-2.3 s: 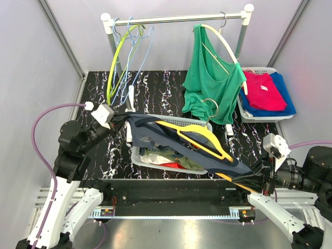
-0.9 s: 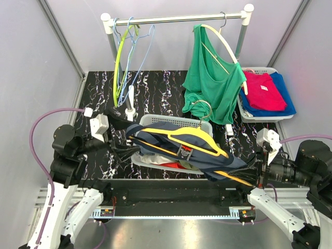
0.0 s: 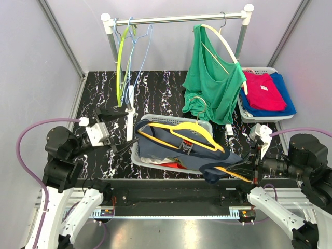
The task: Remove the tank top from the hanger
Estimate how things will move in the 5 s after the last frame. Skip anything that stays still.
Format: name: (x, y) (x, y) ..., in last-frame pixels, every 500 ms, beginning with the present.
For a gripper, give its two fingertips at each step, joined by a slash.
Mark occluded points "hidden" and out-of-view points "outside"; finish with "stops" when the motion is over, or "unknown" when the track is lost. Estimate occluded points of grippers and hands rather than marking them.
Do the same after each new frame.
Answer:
robot's left gripper: (129, 113)/(140, 137) (135, 118)/(139, 126) (137, 120)/(137, 120) (136, 117)/(137, 121) (136, 116)/(142, 133) (140, 123)/(141, 128) (140, 124)/(140, 125) (138, 120)/(139, 121) (134, 113)/(134, 113) (133, 115)/(143, 133) (134, 130)/(142, 151)
robot's right gripper: (227, 166)/(227, 166) (227, 166)/(227, 166) (226, 167)/(226, 167) (227, 168)/(227, 168) (227, 168)/(227, 168) (227, 168)/(227, 168) (227, 169)/(227, 169) (228, 170)/(228, 170) (227, 172)/(227, 172) (230, 172)/(230, 172) (232, 167)/(232, 167)

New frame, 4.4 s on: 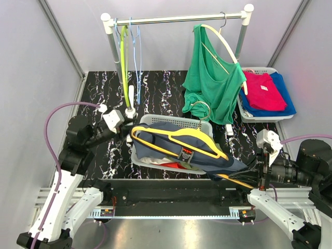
yellow plastic hanger: (194, 146) (196, 144) (199, 140) (197, 139) (199, 138) (199, 137) (190, 128) (180, 124) (178, 125) (171, 122) (166, 120)
robot's left gripper: (136, 120)/(139, 125) (134, 127)/(142, 148) (138, 136)/(143, 157) (150, 141)/(151, 146) (150, 144)/(151, 145) (149, 141)/(152, 153) (139, 124)/(144, 149) (133, 114)/(139, 144) (145, 93)/(150, 123) (157, 101)/(156, 126) (154, 118)/(154, 119)
robot's right gripper: (229, 173)/(229, 173) (231, 169)/(231, 169) (232, 166)/(232, 166) (228, 166)/(228, 166) (233, 167)/(233, 167) (237, 165)/(237, 165) (225, 149)/(225, 149) (219, 151)/(219, 151) (214, 149)/(214, 149) (209, 144)/(209, 144) (207, 140)/(207, 140)

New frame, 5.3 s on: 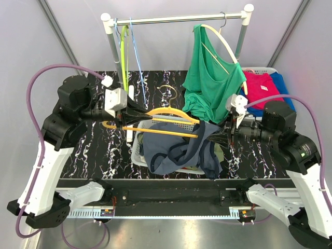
navy blue tank top: (182, 149) (178, 134) (176, 131) (178, 132) (181, 130) (183, 132) (177, 137) (171, 144) (170, 146) (176, 144) (177, 145)
yellow plastic hanger: (164, 119) (154, 102) (152, 102) (154, 108) (156, 111) (146, 113) (137, 108) (140, 103) (143, 104) (142, 103) (144, 111)
robot's left gripper: (152, 114)/(152, 115) (137, 100)/(138, 101) (143, 101)/(143, 102) (145, 106)/(145, 107) (141, 112)/(141, 113) (134, 123)/(134, 124) (118, 114)/(119, 115) (126, 109)/(126, 110) (127, 108)/(128, 109) stops
robot's right gripper: (206, 136)/(207, 131) (213, 138)/(227, 122) (190, 127)/(201, 116) (176, 114)/(180, 110) (207, 105)/(207, 105) (217, 110)/(217, 110) (193, 136)/(193, 136) (175, 147)/(175, 147) (173, 158)/(184, 154) (183, 141)/(193, 129) (188, 153)/(199, 141)

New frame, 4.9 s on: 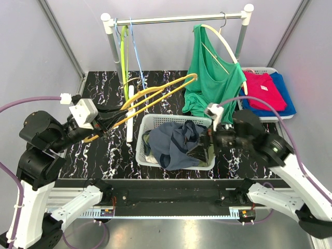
yellow plastic hanger: (141, 103) (151, 130) (158, 145) (160, 144) (165, 144) (184, 142) (206, 108) (186, 82) (169, 59) (160, 55) (157, 58)
robot's left gripper: (128, 107)/(128, 108) (139, 131)/(139, 132) (145, 144)/(145, 144) (146, 143)/(146, 144) (147, 129)/(146, 145) (121, 92)/(136, 116) (98, 88)/(120, 110) (99, 93)/(121, 114) (109, 106)/(128, 124) (111, 111)/(129, 130) (114, 114)/(131, 133)
robot's right gripper: (188, 153)/(197, 141) (221, 144)/(232, 121) (197, 153)/(202, 132) (197, 155)/(198, 143) (201, 153)/(201, 153) (215, 158)/(215, 158) (230, 127)/(230, 127) (201, 95)/(201, 95) (182, 76)/(182, 76) (173, 71)/(173, 71) (167, 75)/(175, 71)

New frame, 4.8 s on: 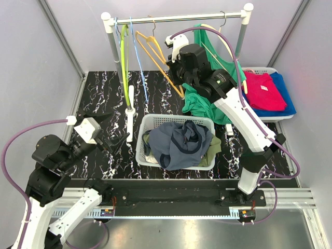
green tank top: (213, 83) (213, 83) (213, 83) (213, 83) (211, 83) (210, 82) (211, 82) (212, 83) (214, 86) (213, 78) (211, 69)
cream wooden hanger: (222, 53) (222, 53) (222, 53) (222, 53) (223, 53) (224, 53) (226, 51) (225, 52) (229, 60) (240, 56) (254, 48)
robot's right gripper: (171, 73)/(171, 73) (163, 80)/(182, 72) (204, 74)/(224, 68) (225, 63)/(251, 62) (229, 58)/(252, 57) (225, 66)/(230, 66) (230, 68)/(231, 68) (227, 57)/(228, 56) (233, 84)/(234, 84) (262, 67)/(263, 66) (258, 81)/(259, 80)

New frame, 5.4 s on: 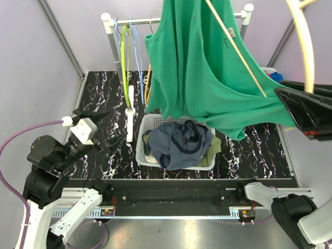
green tank top: (212, 67) (211, 93) (206, 98) (206, 91) (205, 82) (199, 98) (191, 120) (186, 138) (186, 143) stops
cream wooden hanger: (267, 44) (275, 57) (247, 59) (249, 47) (244, 31) (224, 55) (199, 93) (192, 121) (189, 129) (186, 124) (183, 118)
robot's left gripper: (110, 112)/(128, 131) (108, 113)/(126, 133) (110, 114)/(127, 134) (111, 114)/(128, 134) (111, 114)/(128, 134) (111, 114)/(128, 134) (111, 115)/(128, 135) (120, 111)/(133, 136) (151, 96)/(153, 124) (160, 100)/(159, 126) (162, 104)/(163, 115)
robot's right gripper: (280, 82)/(281, 80) (286, 101)/(287, 98) (244, 97)/(245, 96) (268, 76)/(270, 75) (251, 52)/(252, 51) (243, 60)/(244, 59) (221, 114)/(222, 113) (217, 142)/(217, 141) (214, 145)/(214, 144) (210, 140)/(210, 139) (207, 135)/(207, 134)

